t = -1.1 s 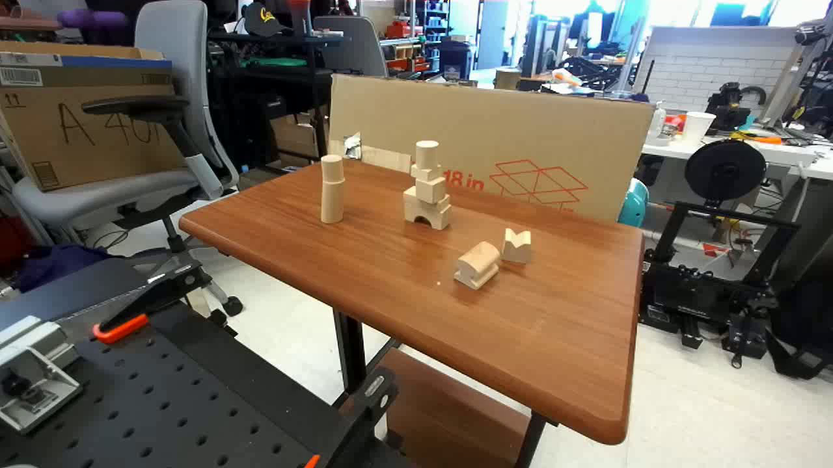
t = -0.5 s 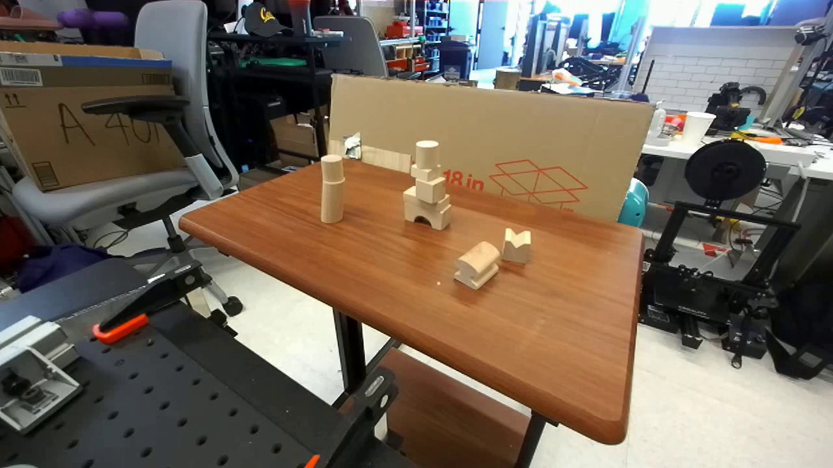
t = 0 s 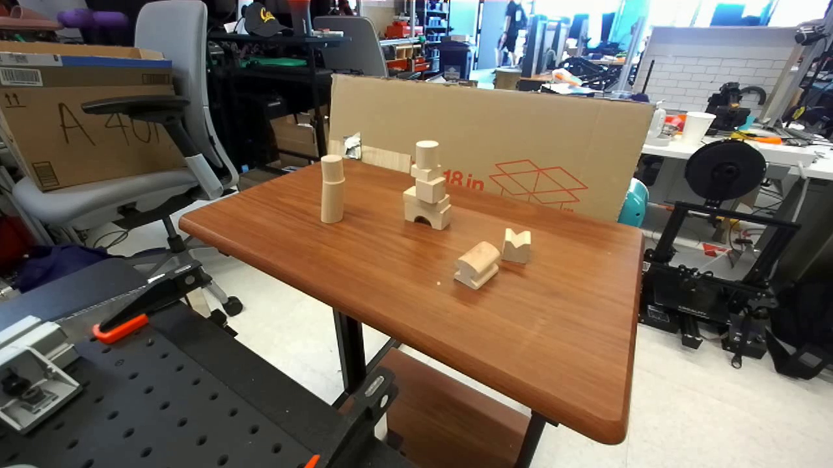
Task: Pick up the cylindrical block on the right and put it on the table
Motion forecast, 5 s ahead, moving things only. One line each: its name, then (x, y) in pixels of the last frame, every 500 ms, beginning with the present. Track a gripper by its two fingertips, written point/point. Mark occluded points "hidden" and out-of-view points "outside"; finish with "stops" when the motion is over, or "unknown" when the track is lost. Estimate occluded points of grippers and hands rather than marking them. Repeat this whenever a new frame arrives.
small wooden cylinder block: (427, 155) (427, 155) (427, 155) (427, 155) (427, 155) (427, 155) (427, 155) (425, 153) (419, 146) (414, 140) (390, 148)
gripper: outside outside outside (422, 27)/(346, 23) (442, 89)/(371, 79) (454, 126)/(388, 113) (458, 141)/(396, 128) (454, 160)/(398, 147) (433, 166)/(411, 161) (432, 159)/(412, 154) (401, 146)/(379, 144)

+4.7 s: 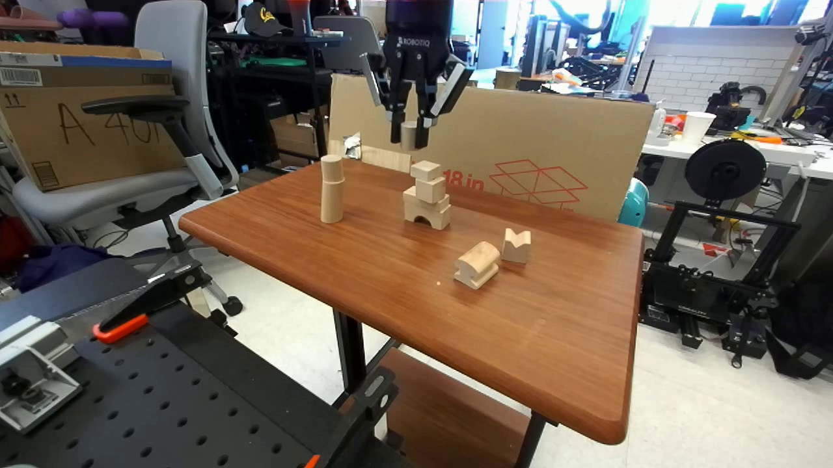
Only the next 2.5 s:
small wooden cylinder block: (411, 137) (371, 159) (359, 188) (360, 221) (363, 237) (364, 238)
gripper: (419, 148)/(399, 144) (382, 162)/(359, 159) (357, 205)/(338, 200) (357, 244)/(341, 237) (371, 252)/(350, 242) (372, 193)/(326, 179)

